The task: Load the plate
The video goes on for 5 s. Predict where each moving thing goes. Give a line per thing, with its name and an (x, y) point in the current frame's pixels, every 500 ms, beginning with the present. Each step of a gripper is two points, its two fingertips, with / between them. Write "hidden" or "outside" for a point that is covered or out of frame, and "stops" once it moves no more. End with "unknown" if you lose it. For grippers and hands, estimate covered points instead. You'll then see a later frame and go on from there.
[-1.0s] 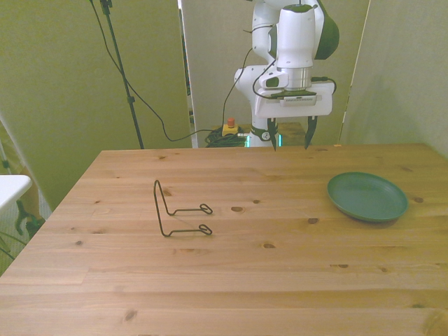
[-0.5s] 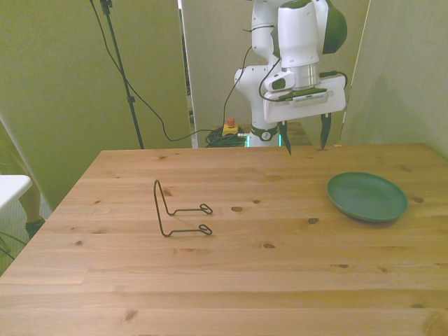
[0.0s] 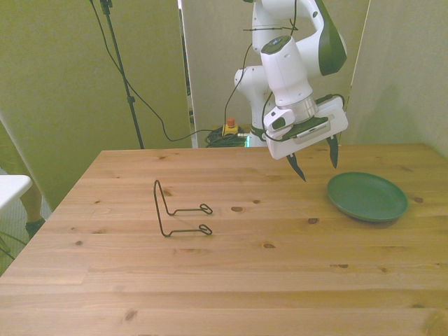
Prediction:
green plate: (367, 197) (367, 197) (367, 197) (367, 197) (367, 197) (367, 197) (369, 197) (345, 186) (289, 166) (236, 148) (195, 142)
robot gripper: (305, 181)/(335, 168) (317, 191)/(347, 177) (327, 199)/(357, 184) (329, 205)/(358, 188) (328, 207)/(352, 193) (332, 207)/(343, 200) (335, 205)/(339, 202) (311, 187)/(315, 184) (258, 153)/(262, 151) (208, 123)/(212, 122) (172, 109)/(176, 109)

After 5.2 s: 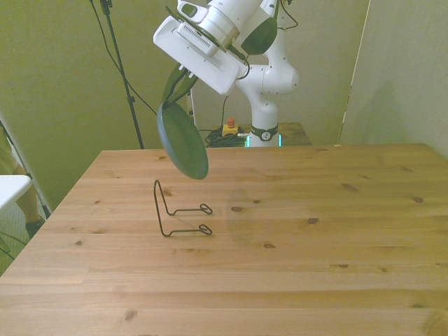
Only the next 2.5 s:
green plate: (183, 140) (163, 156) (163, 168) (171, 179) (174, 190) (174, 194)
robot gripper: (161, 105)/(165, 106) (145, 116)/(149, 117) (148, 126)/(152, 128) (157, 138)/(161, 139) (159, 151)/(163, 152) (156, 151)/(167, 157)

